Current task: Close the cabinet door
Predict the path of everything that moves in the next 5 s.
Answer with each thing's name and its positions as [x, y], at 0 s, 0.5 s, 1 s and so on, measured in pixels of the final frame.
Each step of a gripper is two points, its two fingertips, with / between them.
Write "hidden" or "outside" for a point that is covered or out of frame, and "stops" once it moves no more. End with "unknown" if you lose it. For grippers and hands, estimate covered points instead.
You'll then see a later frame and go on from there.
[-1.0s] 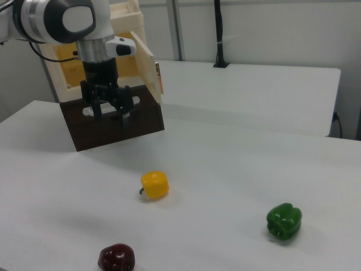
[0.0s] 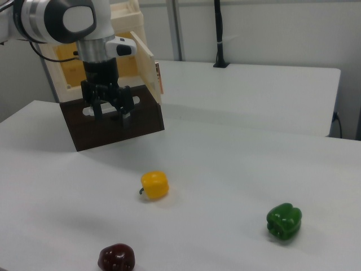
cream cabinet door with copper handle: [148, 67] [148, 67] [148, 67] [148, 67] [148, 67] [148, 67] [148, 67] [142, 69] [136, 71] [118, 67] [100, 63]
black robot gripper: [99, 121]/[125, 128] [99, 122]/[123, 129] [99, 124]/[120, 131] [112, 112]/[127, 118] [126, 100]/[135, 104] [142, 87]/[145, 89] [170, 71]/[174, 73] [164, 72]/[168, 71] [157, 73]/[162, 70] [130, 76]/[136, 73] [101, 78]/[107, 77]

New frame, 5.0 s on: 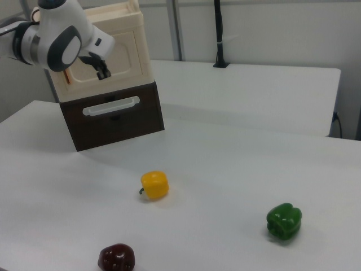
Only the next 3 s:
black robot gripper: [102, 78]/[108, 77] [91, 78]/[97, 77] [86, 85]/[93, 84] [98, 105]/[105, 106] [106, 119]/[116, 122] [106, 114]/[124, 119] [105, 109]/[131, 116]

